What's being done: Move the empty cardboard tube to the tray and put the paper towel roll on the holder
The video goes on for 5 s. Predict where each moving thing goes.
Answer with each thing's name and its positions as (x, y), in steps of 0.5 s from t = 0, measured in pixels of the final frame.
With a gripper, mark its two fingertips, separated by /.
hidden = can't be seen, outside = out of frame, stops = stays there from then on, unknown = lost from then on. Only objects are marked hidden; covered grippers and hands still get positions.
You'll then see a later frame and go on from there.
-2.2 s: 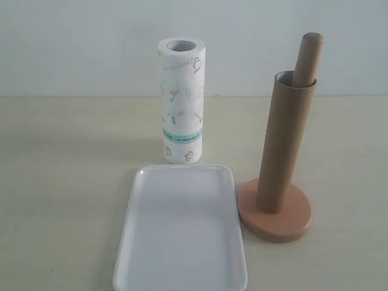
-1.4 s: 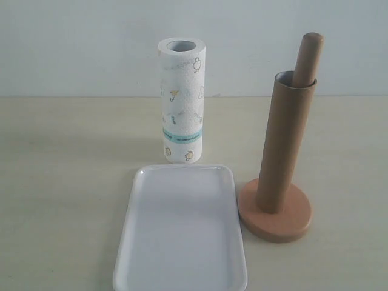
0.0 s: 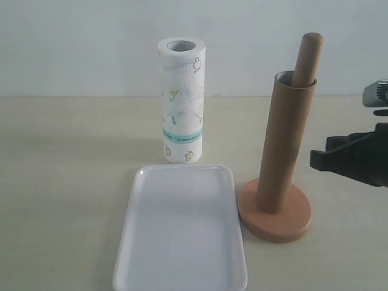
brown cardboard tube: (284, 142) (284, 142) (284, 142) (284, 142) (285, 142) (292, 130) (323, 66) hidden hidden (218, 27) (178, 108)
robot's right gripper: (330, 143)/(330, 143) (350, 149)/(350, 149) (334, 131)/(334, 131) (272, 154)/(316, 141) (265, 155)/(295, 146) (267, 148)/(293, 140) (296, 71)/(330, 60) outside outside outside (143, 119)/(173, 117)

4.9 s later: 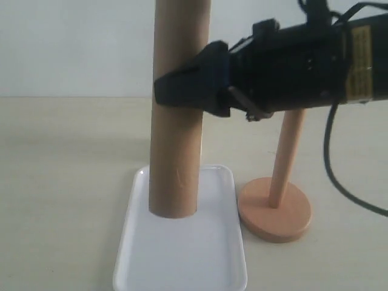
brown cardboard tube: (179, 94) (175, 145) (179, 172) (183, 191) (185, 200) (187, 208) (188, 215) (185, 220) (184, 224) (180, 225) (179, 226)
robot's right gripper: (152, 92)/(183, 93) (152, 151)/(181, 149) (151, 180)/(180, 176) (163, 196)/(192, 192) (166, 204)/(194, 202) (169, 205)/(197, 204) (168, 205)/(196, 205) (158, 207)/(198, 208) (156, 207)/(197, 208) (125, 168)/(170, 168) (118, 177)/(163, 174)

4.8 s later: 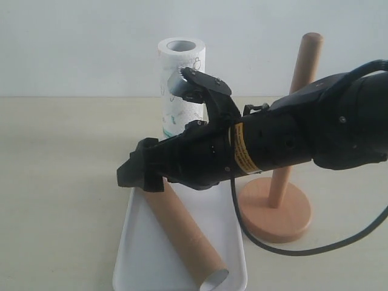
robot's right gripper: (118, 177)/(163, 174) (118, 178)/(163, 174) (118, 178)/(163, 174) (140, 178)/(141, 178) (156, 209)/(156, 209) (188, 241)/(188, 241) outside (336, 263)/(336, 263) outside outside outside

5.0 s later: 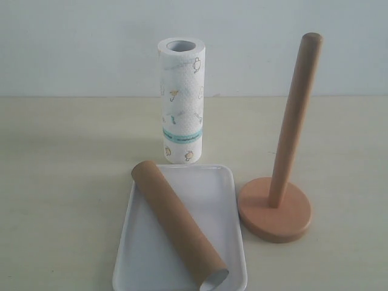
robot's left gripper: outside outside outside outside outside outside outside outside outside (68, 67)/(71, 67) (99, 84)/(132, 101)

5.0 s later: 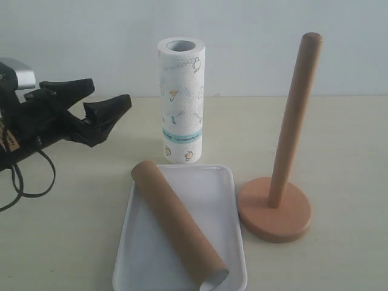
white printed paper towel roll: (182, 101) (182, 101) (182, 101) (182, 101) (184, 99) (183, 99) (184, 99) (189, 94) (188, 64) (187, 35) (196, 9)
robot's left gripper: (95, 83)/(129, 99) (108, 84)/(142, 106) (128, 92)/(160, 114) (143, 89)/(172, 109) (165, 79)/(195, 100) (170, 84)/(199, 103) (178, 82)/(207, 102) (185, 83)/(211, 100) (198, 65)/(222, 83) outside outside

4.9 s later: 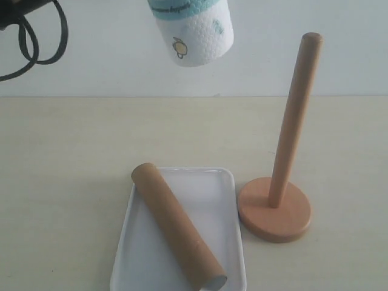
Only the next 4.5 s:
white printed paper towel roll: (187, 9) (247, 6) (272, 6) (292, 11) (289, 36) (286, 62) (288, 93) (289, 120) (287, 126) (286, 126)
robot's left gripper: outside outside outside outside outside (283, 26)/(321, 46) (293, 88)/(321, 118) (290, 99)/(317, 128) stops

